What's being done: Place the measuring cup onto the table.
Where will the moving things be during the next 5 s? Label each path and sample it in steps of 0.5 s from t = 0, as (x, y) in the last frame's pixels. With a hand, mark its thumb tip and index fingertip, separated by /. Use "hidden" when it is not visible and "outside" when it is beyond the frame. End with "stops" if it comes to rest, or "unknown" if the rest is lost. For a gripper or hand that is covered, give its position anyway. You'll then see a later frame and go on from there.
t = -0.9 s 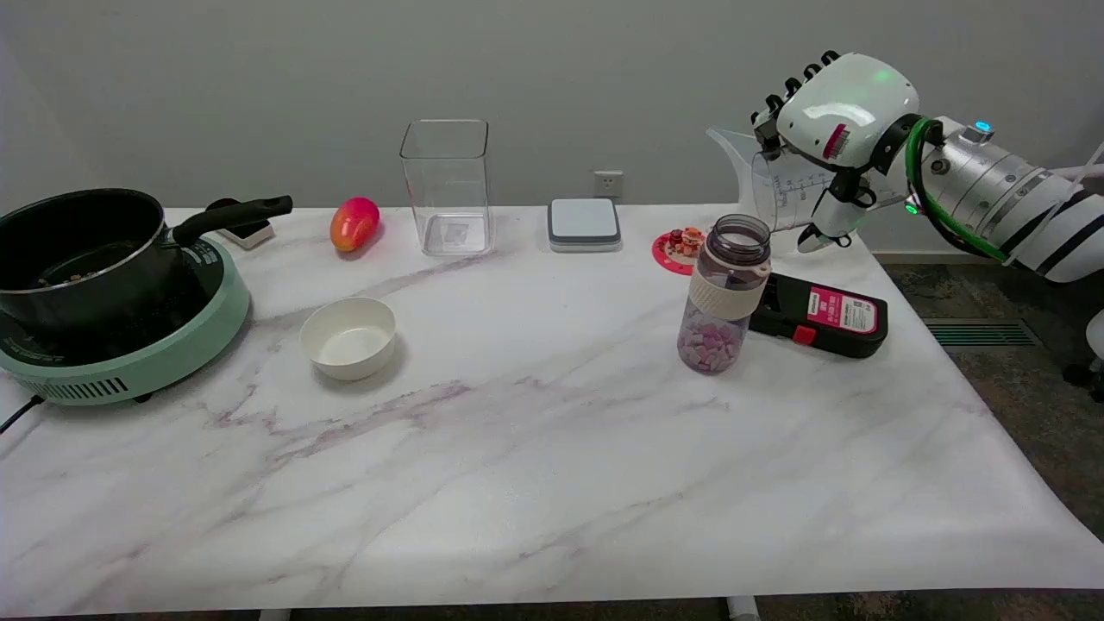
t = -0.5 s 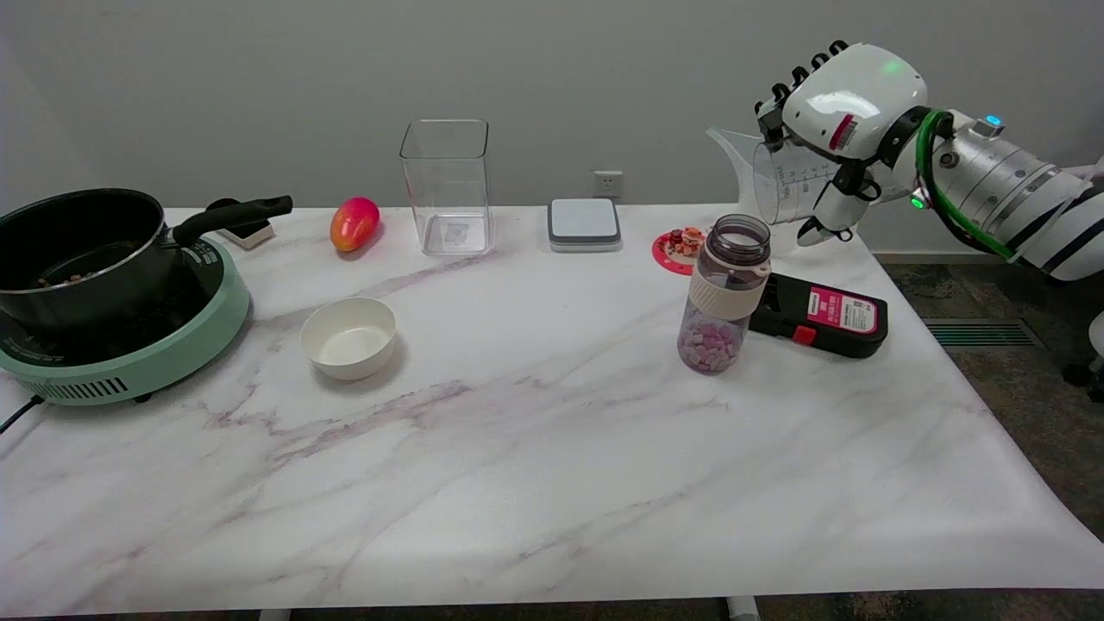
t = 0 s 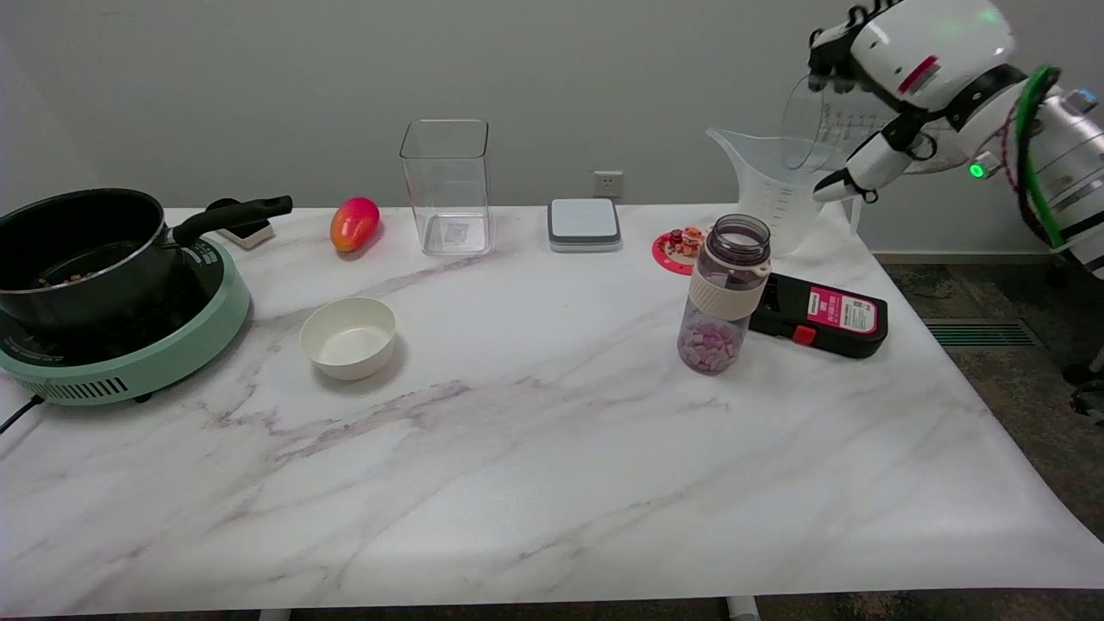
clear cylindrical measuring cup: (869, 128) (897, 95) (869, 138) (824, 166) (776, 184) (712, 162) (656, 169) (603, 191) (569, 280) (534, 345) (518, 372)
white robot hand: (819, 193)/(818, 83) (825, 154)/(859, 33) (794, 173)/(862, 59) (755, 181)/(824, 87) (716, 181)/(779, 105) (671, 148)/(709, 79) (621, 163)/(644, 92) (574, 191)/(583, 119) (543, 286)/(547, 214) (507, 361)/(510, 282) (485, 398)/(491, 310)

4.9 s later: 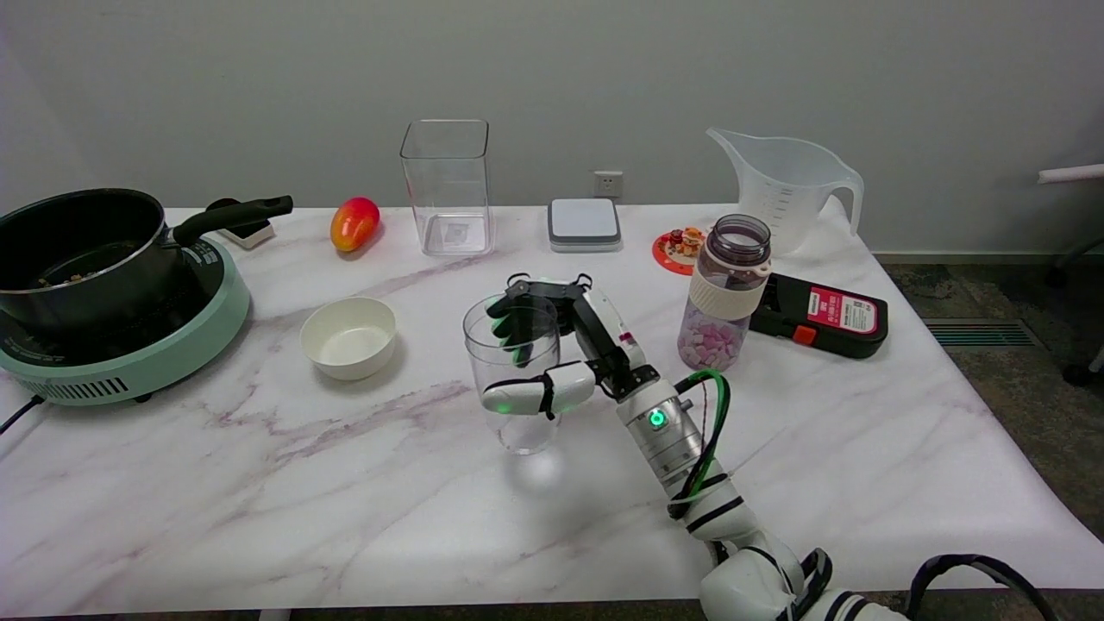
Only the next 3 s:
clear cylindrical measuring cup: (518, 373) (518, 370) (519, 368) (522, 365) (527, 368) (531, 376) (538, 381)
white robot hand: (486, 398)/(492, 310) (482, 398)/(491, 308) (477, 397)/(490, 306) (480, 394)/(495, 304) (485, 396)/(500, 308) (492, 404)/(504, 317) (514, 430)/(507, 291)

